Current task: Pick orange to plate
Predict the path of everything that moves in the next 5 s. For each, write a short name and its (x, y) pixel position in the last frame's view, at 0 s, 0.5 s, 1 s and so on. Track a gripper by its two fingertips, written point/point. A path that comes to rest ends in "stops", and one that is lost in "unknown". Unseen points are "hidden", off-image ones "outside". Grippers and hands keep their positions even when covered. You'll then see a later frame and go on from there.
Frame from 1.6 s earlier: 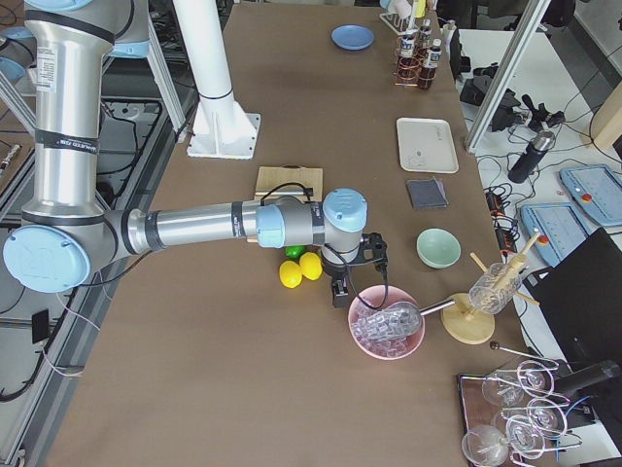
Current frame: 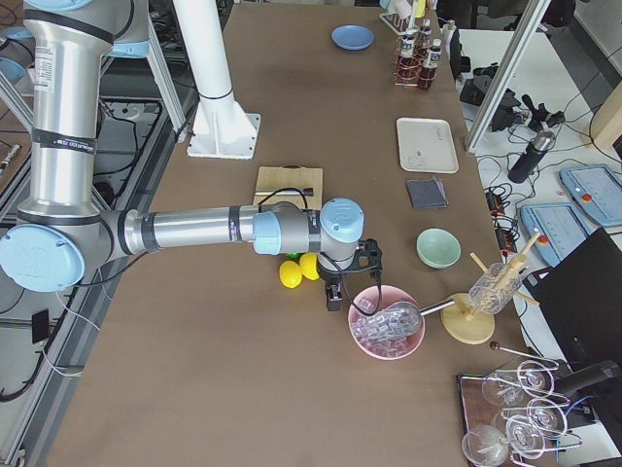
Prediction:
blue plate: (353, 37) (353, 37) (353, 37) (352, 38) (358, 40) (358, 59) (346, 97) (333, 119) (326, 128) (322, 133) (323, 134)
robot's left gripper: outside (358, 8)/(355, 16) (355, 21)/(351, 29) (351, 27)/(348, 33) (355, 31)/(355, 32) (359, 39)/(359, 39) (338, 84)/(338, 85) (320, 113)/(320, 113) (317, 118)/(317, 119) (317, 115)/(320, 120) (319, 111)/(323, 118)
robot's right gripper: (326, 273)/(330, 305) (328, 270)/(333, 302) (327, 269)/(332, 300) (327, 268)/(333, 299) (329, 263)/(335, 293) (336, 247)/(345, 277) (342, 223)/(351, 249) (343, 207)/(352, 229) (338, 196)/(348, 215) (337, 193)/(345, 212) (342, 203)/(348, 222)

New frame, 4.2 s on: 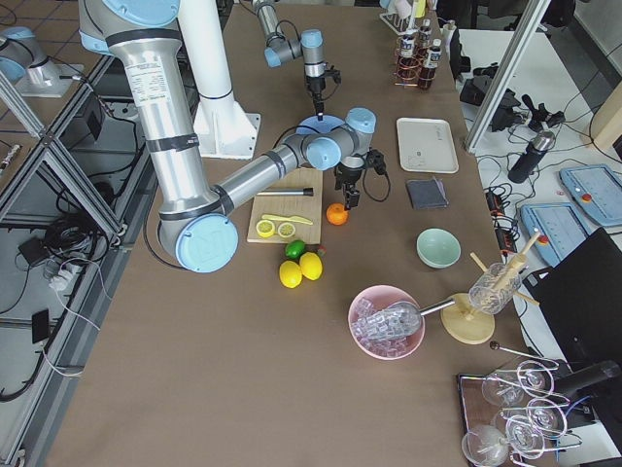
orange fruit: (337, 214) (337, 214) (337, 214) (337, 214) (338, 209) (337, 199) (331, 168) (325, 137) (322, 127) (322, 130) (322, 133)
robot's left gripper: (317, 117)/(318, 121) (318, 112)/(321, 119) (319, 111)/(323, 118) (319, 110)/(323, 118) (319, 110)/(323, 117) (320, 108)/(324, 115) (327, 93)/(330, 100) (336, 79)/(337, 86) (336, 76)/(337, 83) stops
robot's right gripper: (338, 191)/(346, 210) (340, 201)/(347, 220) (342, 202)/(347, 222) (338, 202)/(342, 221) (334, 205)/(338, 222) (337, 191)/(341, 206) (335, 143)/(336, 158) (325, 119)/(323, 132) (322, 123)/(321, 136) (322, 127)/(320, 140) (326, 124)/(324, 140)

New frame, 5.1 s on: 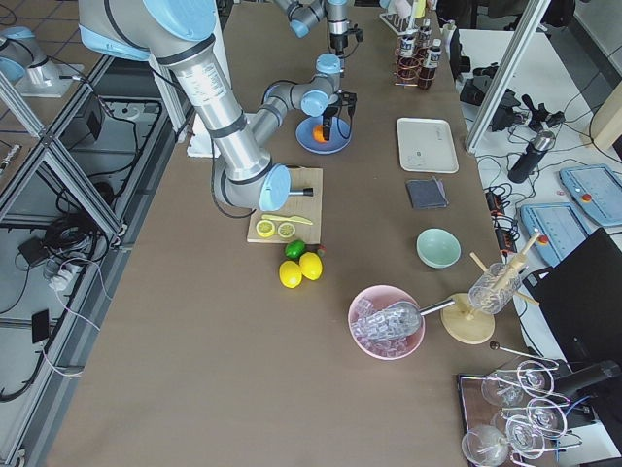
robot's left gripper: (338, 71)/(339, 77) (347, 44)/(347, 49) (349, 14)/(348, 19) outside/(343, 5) stops
robot's right gripper: (329, 124)/(327, 141) (353, 164)/(356, 185) (353, 238)/(362, 264) (337, 294)/(346, 326) (329, 307)/(338, 340) (327, 310)/(336, 344) stops

